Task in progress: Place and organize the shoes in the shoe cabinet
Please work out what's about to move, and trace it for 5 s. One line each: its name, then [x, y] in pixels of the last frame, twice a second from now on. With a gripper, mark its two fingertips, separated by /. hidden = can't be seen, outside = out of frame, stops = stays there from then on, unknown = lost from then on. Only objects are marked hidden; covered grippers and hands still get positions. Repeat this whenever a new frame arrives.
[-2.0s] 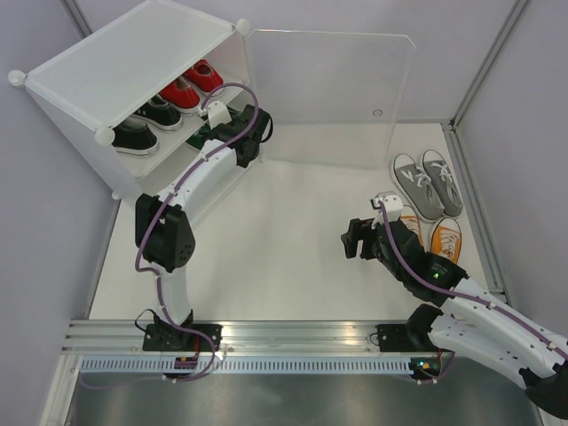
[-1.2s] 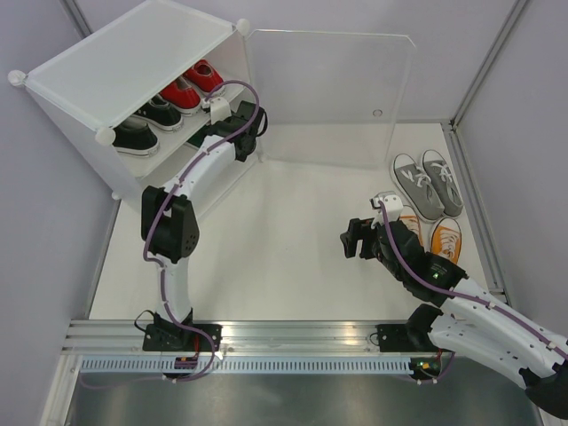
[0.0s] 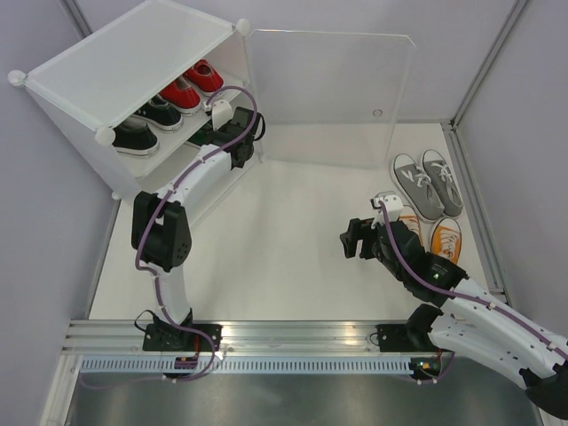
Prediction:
green sneaker: [211, 140] [211, 140] [211, 140] [211, 140] [211, 140] [211, 140] [209, 139] [204, 138] [201, 138] stops
robot's left gripper: [216, 155]/[232, 148] [212, 157]/[228, 151] [212, 153]/[228, 148] [213, 151]/[230, 148] [219, 152]/[246, 146] [228, 151]/[233, 150] [226, 150]/[231, 148] [225, 142]/[236, 139] [235, 136]/[243, 134] [240, 126]/[250, 124] [222, 146]/[243, 139]

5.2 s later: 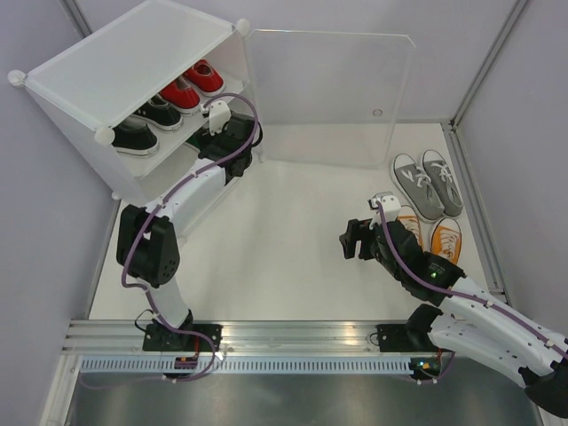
orange sneaker: [409, 246] [409, 246] [409, 246] [409, 246] [409, 246] [409, 246] [409, 246] [409, 246] [406, 245] [374, 242] [284, 243]
robot's left gripper: [208, 152]/[231, 142] [202, 159]/[225, 145] [201, 150]/[216, 138] [204, 146]/[217, 136] [208, 145]/[229, 131] [230, 158]/[256, 144] [253, 214]/[283, 212] [238, 239]/[266, 246] [234, 236]/[262, 243] [232, 235]/[260, 241] [221, 236]/[251, 236]
robot's right gripper: [340, 237]/[366, 232] [340, 237]/[366, 232] [339, 239]/[365, 233] [339, 239]/[365, 233] [339, 239]/[364, 234] [342, 238]/[368, 233] [368, 236]/[400, 241] [400, 239]/[421, 250] [391, 250]/[407, 258] [366, 249]/[366, 249] [268, 251]/[269, 250]

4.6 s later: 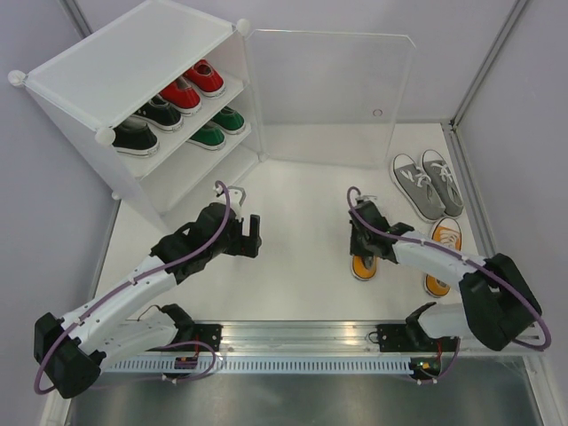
orange sneaker: [364, 241] [270, 243] [269, 243] [269, 243] [269, 244] [262, 240] [222, 206] [196, 186] [181, 178] [171, 177] [169, 181]
robot's left gripper: [231, 234]/[260, 241] [218, 238]/[248, 236] [221, 245]/[250, 237] [249, 257]/[274, 248] [267, 268]/[284, 261] [261, 272]/[261, 272] [235, 229]/[235, 229] [198, 211]/[198, 211] [186, 202]/[186, 202] [165, 198]/[166, 195] [166, 203]/[173, 193]
robot's right gripper: [354, 249]/[354, 249] [262, 254]/[266, 252] [274, 224]/[300, 215] [334, 229]/[364, 226] [338, 232]/[368, 230] [336, 233]/[366, 230] [335, 232]/[364, 229] [335, 233]/[364, 230] [333, 235]/[362, 231] [332, 237]/[361, 232] [330, 240]/[358, 235]

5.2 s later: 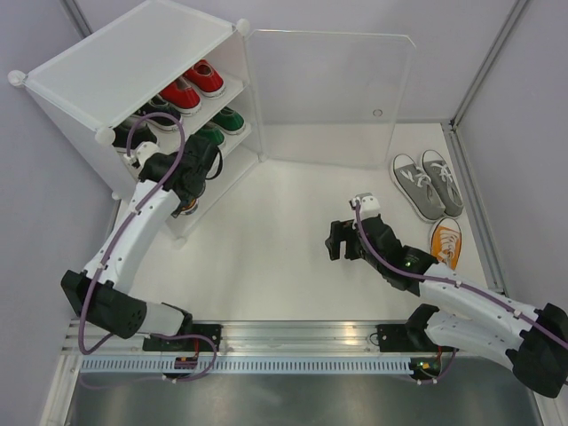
orange sneaker: [169, 182] [165, 189] [159, 188] [156, 184] [152, 182] [146, 181] [142, 182] stops
robot's left gripper: [171, 207]/[185, 190] [178, 224]/[203, 201] [176, 223]/[195, 202] [179, 218]/[190, 204] [181, 211]/[191, 196] [176, 210]/[185, 194] [164, 209]/[174, 195] [154, 213]/[166, 201] [151, 218]/[170, 198] [164, 216]/[173, 206] [160, 211]/[166, 205]
robot's right gripper: [327, 242]/[353, 235] [320, 247]/[345, 238] [317, 247]/[341, 238] [317, 246]/[341, 237] [317, 246]/[341, 237] [317, 246]/[341, 237] [317, 247]/[341, 237] [316, 248]/[340, 238] stops

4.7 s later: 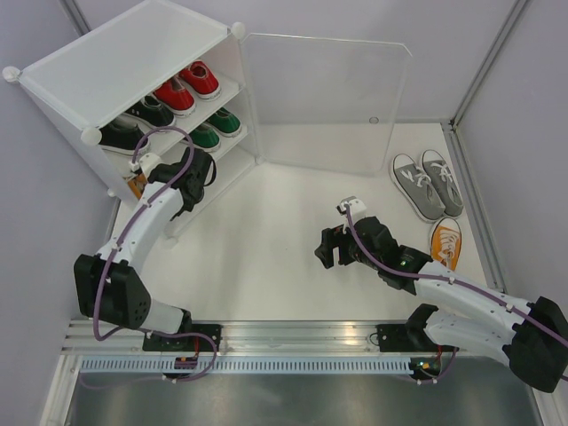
orange sneaker: [443, 256] [443, 256] [443, 256] [443, 256] [442, 256] [414, 252] [386, 247] [268, 231] [260, 230] stops
gray sneaker: [417, 187] [417, 187] [417, 187] [417, 187] [416, 187] [408, 182] [399, 176] stops
robot's left gripper: [163, 213]/[170, 206] [156, 209]/[164, 203] [166, 213]/[185, 196] [213, 236]/[240, 230] [217, 235]/[243, 236] [216, 233]/[242, 235] [216, 234]/[241, 236] [211, 233]/[238, 234] [222, 248]/[248, 239] [253, 255]/[275, 242] [262, 262]/[277, 251]
robot's right gripper: [316, 251]/[339, 241] [316, 251]/[339, 241] [323, 242]/[348, 234] [372, 228]/[404, 235] [424, 237]/[448, 257] [428, 261]/[439, 269] [388, 255]/[388, 255] [260, 238]/[263, 237] [260, 226]/[288, 216] [329, 223]/[360, 220] [330, 228]/[361, 224]

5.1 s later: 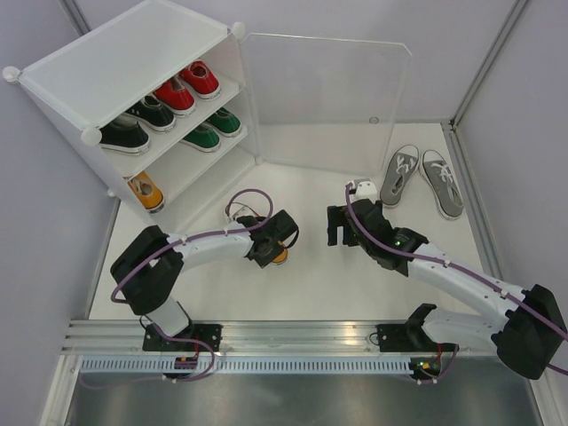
orange sneaker: [259, 232] [256, 211] [222, 188] [199, 172] [185, 167] [176, 171] [175, 171] [173, 173] [167, 170] [162, 167] [158, 166]
robot's left gripper: [267, 260]/[274, 254] [260, 250]/[260, 250] [229, 216]/[229, 216] [205, 191]/[205, 191] [186, 188]/[186, 188] [172, 186]/[176, 181] [169, 193]/[185, 170] [184, 207]/[206, 184] [187, 205]/[203, 189] [185, 201]/[197, 186] [173, 189]/[186, 174]

